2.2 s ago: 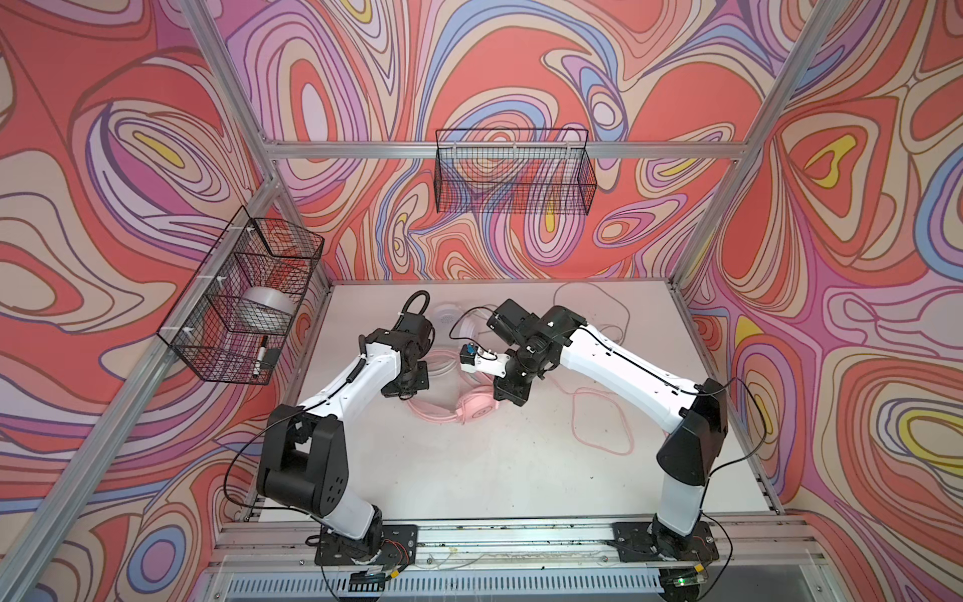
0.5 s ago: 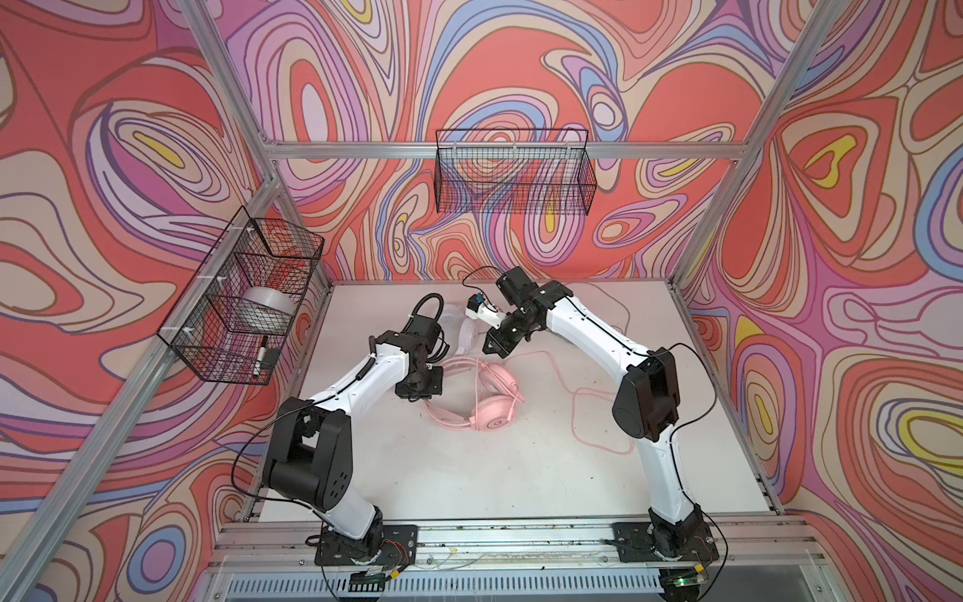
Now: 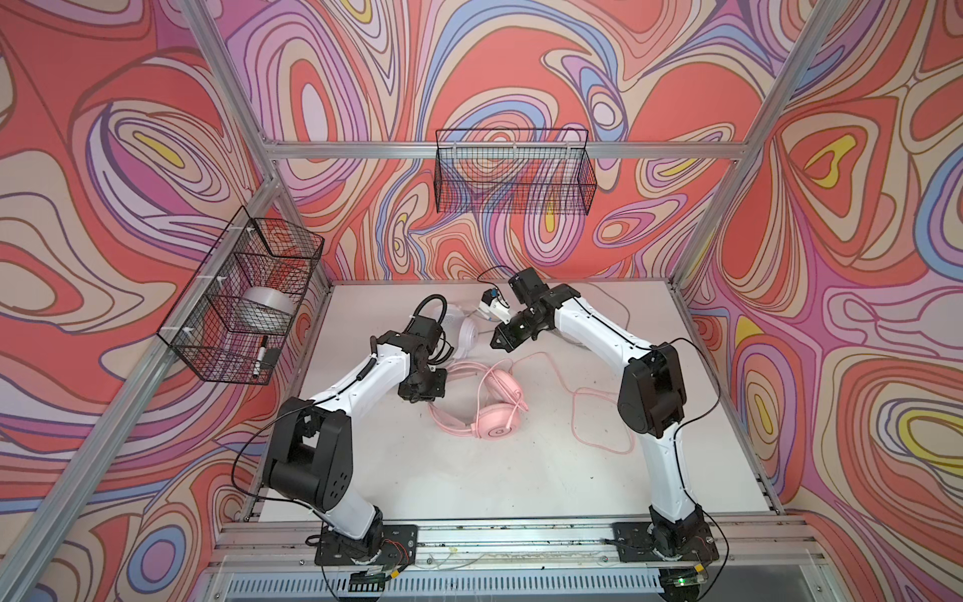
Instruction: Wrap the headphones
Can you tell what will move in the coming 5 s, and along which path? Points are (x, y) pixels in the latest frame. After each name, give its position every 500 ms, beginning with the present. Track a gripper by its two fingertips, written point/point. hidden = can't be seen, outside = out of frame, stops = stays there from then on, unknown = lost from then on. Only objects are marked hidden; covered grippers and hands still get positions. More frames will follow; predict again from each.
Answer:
pink wired headphones: (481, 400) (484, 402) (486, 402) (486, 402) (486, 402) (485, 389) (483, 374) (481, 358) (474, 358) (466, 357) (460, 355)
robot's left gripper: (433, 398)/(434, 398) (436, 401)/(438, 401) (438, 401)/(439, 401) (438, 400)/(440, 400) (438, 400)/(440, 400) (438, 400)/(440, 400) (444, 399)/(446, 399) (439, 380)/(440, 379) (430, 378)/(431, 377) (419, 380)/(420, 379) (413, 372)/(415, 372)
robot's right gripper: (493, 345)/(494, 344) (533, 335)/(538, 333) (562, 378)/(567, 376) (569, 391)/(574, 389) (566, 392)/(573, 389) (565, 393)/(570, 391) (564, 396)/(565, 396) (562, 403)/(563, 403) (541, 418)/(542, 417) (531, 426)/(531, 425) (516, 422)/(516, 421)

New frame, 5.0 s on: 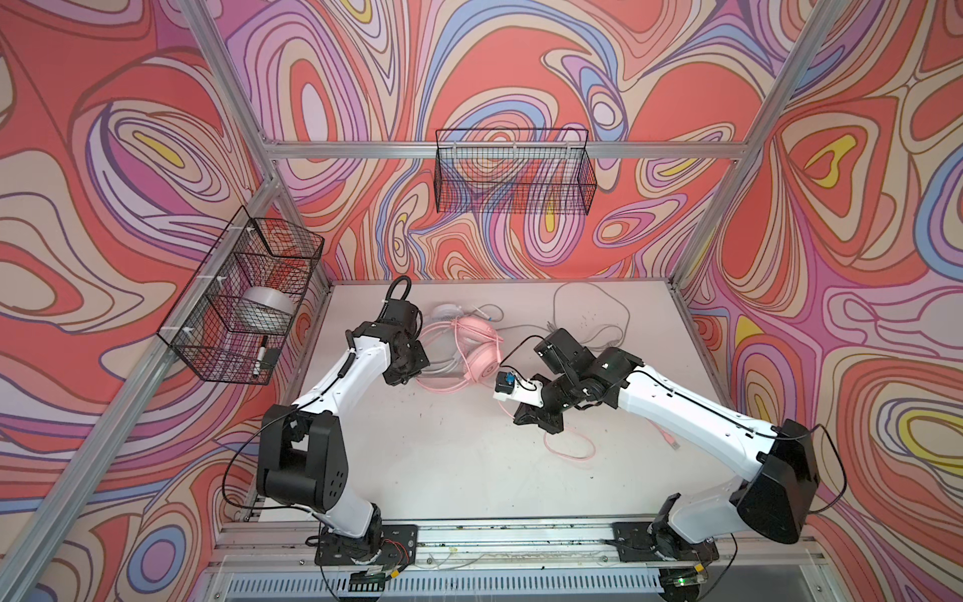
pink wired headphones: (460, 355) (457, 363) (459, 373) (466, 384) (475, 390) (481, 393) (488, 396) (492, 399) (491, 408) stops
robot's left gripper: (413, 372)/(415, 372) (409, 380)/(410, 379) (414, 383)/(416, 383) (417, 386)/(419, 386) (427, 391)/(429, 391) (438, 394)/(440, 394) (444, 396)/(445, 396) (445, 397)/(446, 397) stops
robot's right gripper: (516, 422)/(516, 421) (505, 416)/(505, 415) (496, 402)/(496, 401) (499, 379)/(499, 377) (493, 365)/(493, 363) (501, 355)/(501, 354) (501, 360)/(501, 360) (506, 362)/(508, 359) (514, 356)/(519, 352) (526, 363)/(532, 359) (554, 364)/(564, 361)

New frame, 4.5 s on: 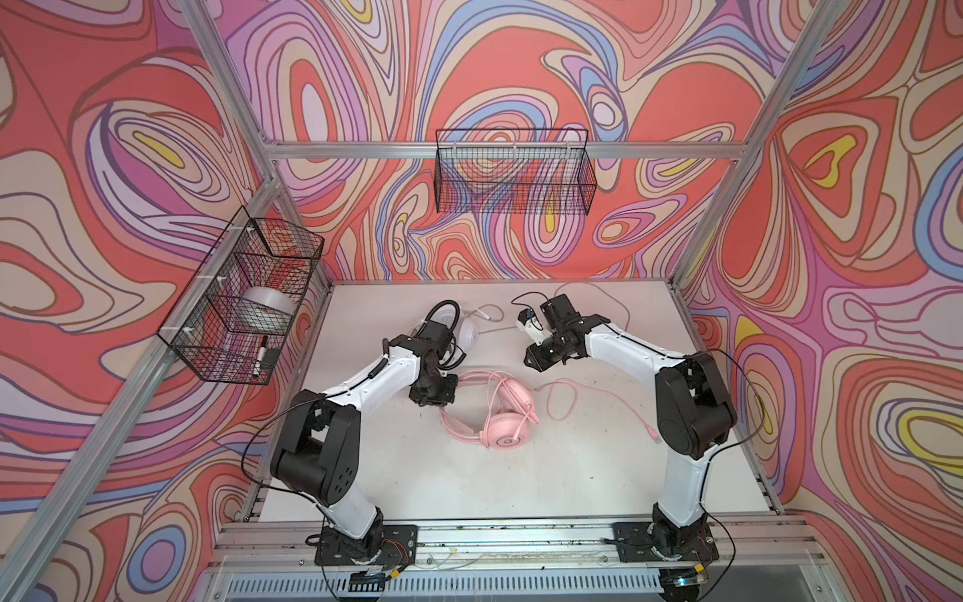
pink wired headphones: (491, 409) (491, 409) (491, 409) (491, 409) (492, 409) (492, 397) (489, 379) (486, 373) stops
robot's left gripper: (445, 403)/(447, 403) (446, 404)/(448, 404) (446, 404)/(448, 404) (447, 404)/(448, 404) (447, 404)/(448, 404) (446, 397)/(448, 397) (440, 385)/(441, 385) (439, 385)/(440, 384) (436, 390)/(437, 389) stops
robot's right gripper: (526, 363)/(532, 359) (554, 364)/(564, 361) (573, 393)/(584, 393) (572, 409)/(582, 410) (568, 408)/(578, 410) (578, 410)/(579, 410) (581, 403)/(582, 403) (566, 420)/(566, 420) (564, 418)/(566, 417) (560, 403)/(567, 398) (545, 410)/(557, 413)

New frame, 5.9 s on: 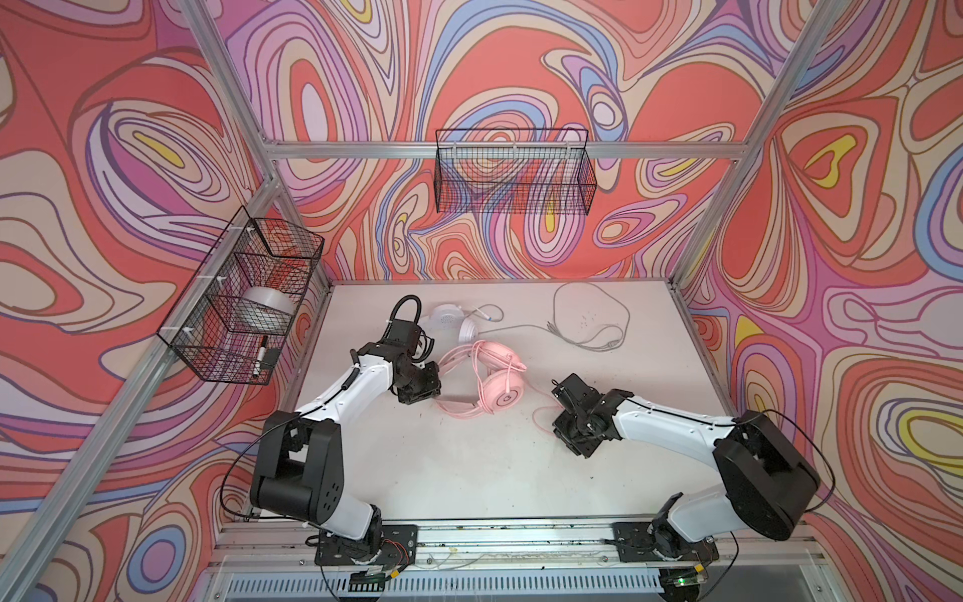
pink wired headphones: (481, 379) (479, 382) (476, 381) (474, 365) (475, 361) (477, 361) (478, 361) (479, 360) (479, 360) (478, 355) (477, 346)
robot's left gripper: (438, 393)/(439, 393) (436, 396)/(437, 396) (433, 396)/(435, 395) (432, 388)/(433, 387) (433, 377)/(434, 376) (434, 382)/(435, 381) (435, 382)/(436, 382) (435, 381)/(436, 380) (435, 379)/(436, 379) (435, 377)/(436, 377) (434, 367)/(435, 366)
robot's right gripper: (559, 435)/(568, 444) (555, 430)/(562, 437) (553, 430)/(553, 431) (574, 405)/(575, 405) (568, 405)/(568, 405) (591, 399)/(602, 402) (600, 413)/(618, 408) (600, 416)/(614, 409) (602, 415)/(608, 413) (602, 413)/(605, 412) (576, 412)/(578, 409)

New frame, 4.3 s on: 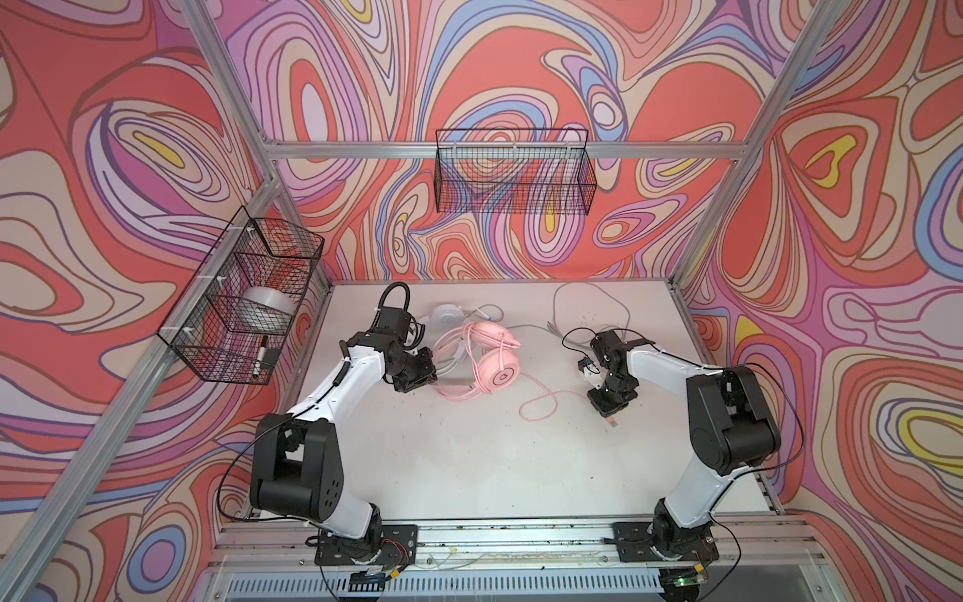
pink wired headphones: (479, 360) (478, 351) (478, 349) (481, 362) (488, 378) (490, 387) (492, 386) (493, 384) (495, 381) (492, 370) (488, 355)
robot's left gripper: (435, 379)/(436, 379) (435, 371)/(436, 370) (430, 362)/(432, 361) (438, 373)/(439, 372) (440, 384)/(442, 384) (442, 390)/(443, 389) (443, 392)/(445, 392) (447, 393)/(448, 393) (451, 389)/(452, 389) (449, 380)/(451, 380) (445, 375)/(446, 374)
robot's right gripper: (603, 414)/(606, 413) (588, 402)/(590, 400) (559, 423)/(560, 420) (524, 403)/(524, 399) (510, 347)/(511, 344) (541, 299)/(544, 297) (574, 303)/(577, 302) (584, 329)/(586, 328) (587, 354)/(590, 353) (578, 367)/(581, 366) (560, 376)/(562, 375)

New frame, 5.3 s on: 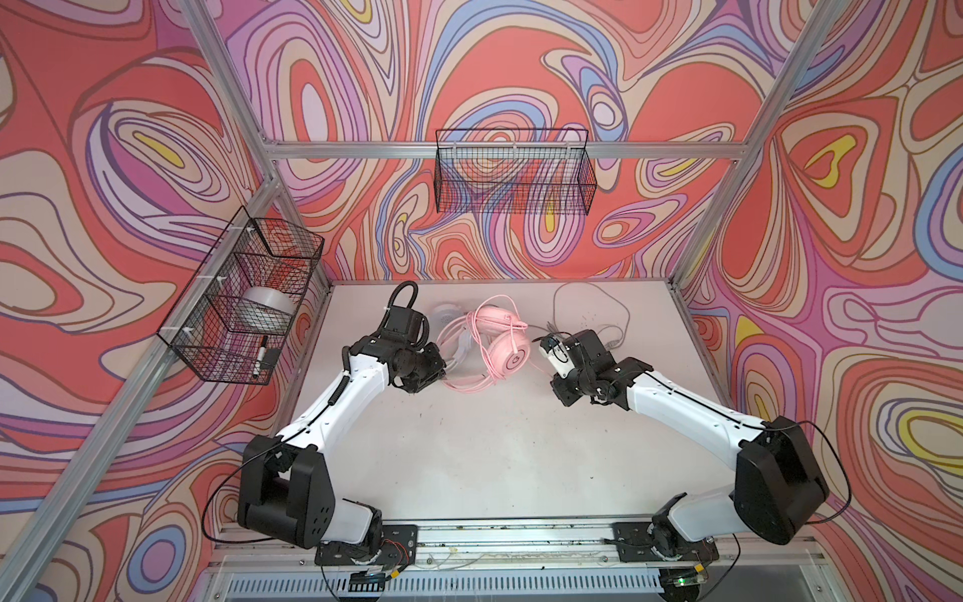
pink wired headphones: (486, 346) (487, 340) (489, 340) (492, 356) (492, 377) (490, 378) (484, 371) (485, 376) (486, 383) (486, 392) (487, 398)
robot's left gripper: (443, 374)/(444, 373) (446, 370)/(447, 369) (450, 368)/(451, 367) (451, 378)/(452, 377) (448, 393)/(449, 393) (447, 396)/(448, 395) (441, 389)/(442, 388) (435, 377)/(436, 376) (440, 389)/(441, 388) stops
robot's right gripper: (554, 383)/(557, 381) (543, 392)/(545, 390) (545, 397)/(547, 395) (553, 372)/(555, 370) (568, 333)/(570, 331) (574, 317)/(577, 314) (581, 365)/(582, 362) (535, 377)/(535, 374) (515, 322)/(516, 319) (542, 293)/(544, 292) (562, 315)/(565, 313)

